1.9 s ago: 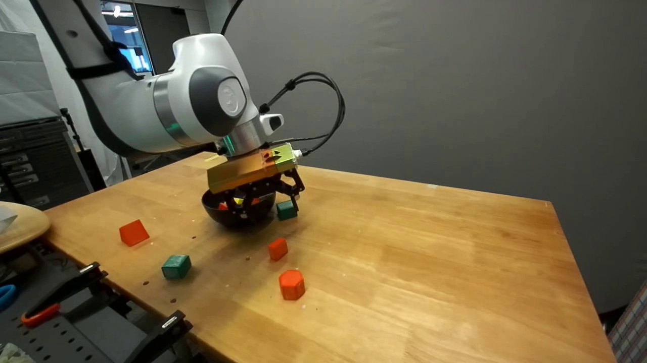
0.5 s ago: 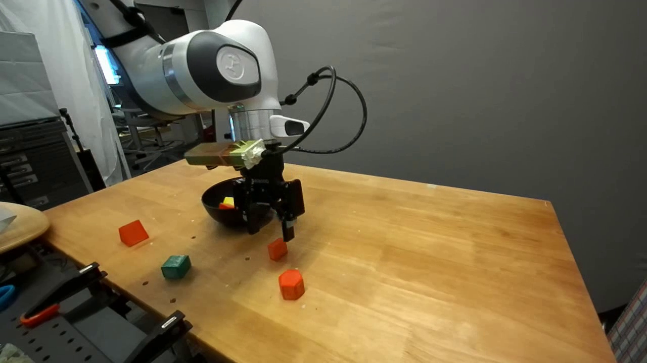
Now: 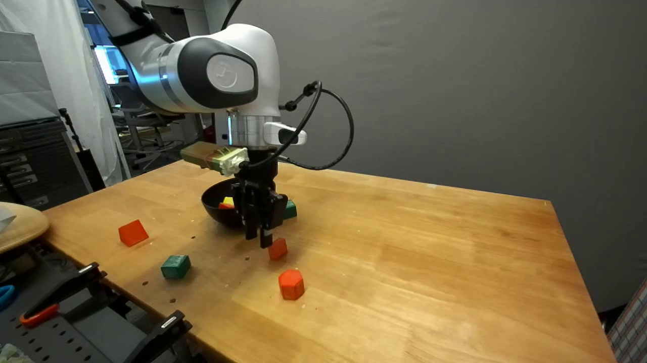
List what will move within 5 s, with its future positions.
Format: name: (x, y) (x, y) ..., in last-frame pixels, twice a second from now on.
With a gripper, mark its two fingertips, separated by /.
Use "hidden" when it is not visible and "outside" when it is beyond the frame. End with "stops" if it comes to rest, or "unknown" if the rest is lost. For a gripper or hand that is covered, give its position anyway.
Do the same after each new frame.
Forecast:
small red block: (278, 249) (277, 248) (276, 247) (277, 242) (257, 196) (242, 191) stops
green block: (287, 210) (287, 210) (287, 210) hidden (287, 210) (287, 210) (287, 210) (287, 210) (287, 210) (287, 210) (275, 188)
gripper: (268, 247)/(253, 239) (272, 247)/(249, 236) (285, 260)/(267, 246) (288, 252)/(281, 246) (273, 201)/(267, 197) (248, 174)/(241, 169) (260, 173)/(248, 162) (270, 176)/(264, 161) (288, 194)/(283, 179) (292, 213)/(286, 197) (292, 204)/(290, 195)

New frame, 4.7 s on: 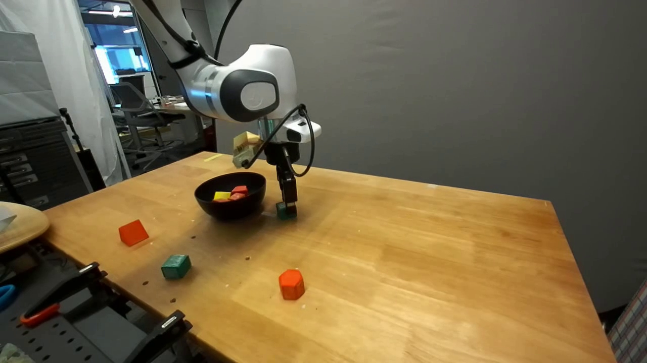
green block: (287, 210) (269, 177) (250, 154) (234, 189) stops
gripper: (292, 214)/(287, 201) (292, 190)/(290, 182) (252, 151)/(250, 145) (232, 169)/(233, 162) (239, 170)/(238, 163) (229, 186)/(235, 178) (236, 186)/(227, 180) (234, 185)/(212, 175) (219, 205)/(192, 195) (204, 236)/(168, 222) (205, 269)/(168, 254)

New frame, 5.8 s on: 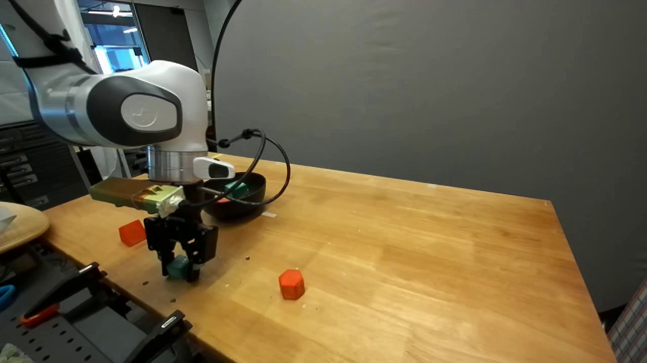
green block: (179, 267) (201, 223) (212, 177) (214, 159) hidden hidden hidden hidden hidden hidden hidden
red hexagonal block: (292, 284) (292, 284) (292, 284) (292, 284) (292, 284) (292, 284) (292, 287) (293, 291) (297, 294) (301, 297) (301, 288)
gripper: (195, 281)/(170, 274) (210, 235)/(195, 234) (221, 167)/(207, 169) (231, 165)/(214, 165) (275, 163)/(246, 162) (286, 167)/(256, 166) (303, 229)/(276, 212) (295, 283)/(276, 251) (328, 263)/(306, 231) (351, 270)/(325, 235) (327, 298)/(307, 258)

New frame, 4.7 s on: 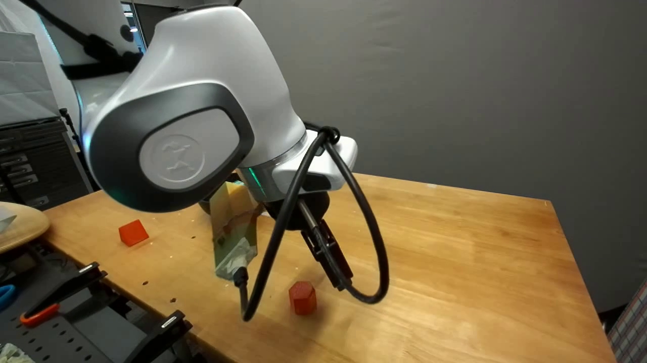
red hexagonal block: (302, 297) (300, 283) (298, 269) (296, 249) (258, 164) (225, 137) hidden hidden hidden hidden hidden
gripper: (345, 283)/(321, 246) (324, 308)/(305, 267) (322, 319)/(313, 296) (315, 258)/(308, 246) (279, 156)/(270, 152) (235, 135)/(226, 130) (235, 155)/(220, 145) (233, 167)/(211, 155) (181, 202)/(151, 195) (170, 214)/(141, 205) (150, 241)/(123, 228)

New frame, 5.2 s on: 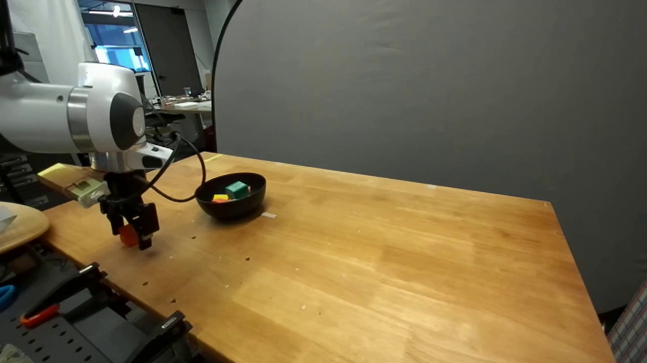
red triangular block: (133, 233) (130, 233) (132, 228) (146, 225) stops
gripper: (146, 246)/(120, 233) (138, 247)/(122, 238) (131, 238)/(125, 235) (144, 229)/(140, 228) (159, 211)/(134, 210) (162, 211)/(132, 204) (140, 226)/(123, 212) (124, 229)/(116, 211) (167, 215)/(162, 197) (163, 224)/(165, 206) (159, 230)/(164, 211)

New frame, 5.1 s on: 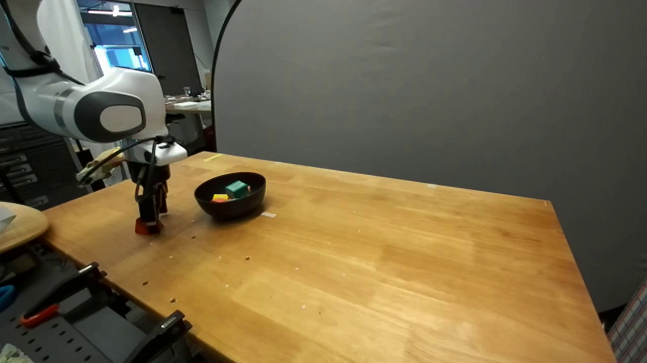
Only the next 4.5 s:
gripper: (157, 232)/(163, 213) (151, 230)/(161, 212) (155, 227)/(162, 215) (156, 225)/(159, 220) (147, 231)/(156, 216) (133, 232)/(147, 213) (114, 233)/(130, 217) (118, 230)/(137, 210) (119, 233)/(140, 212) (95, 249)/(121, 228)

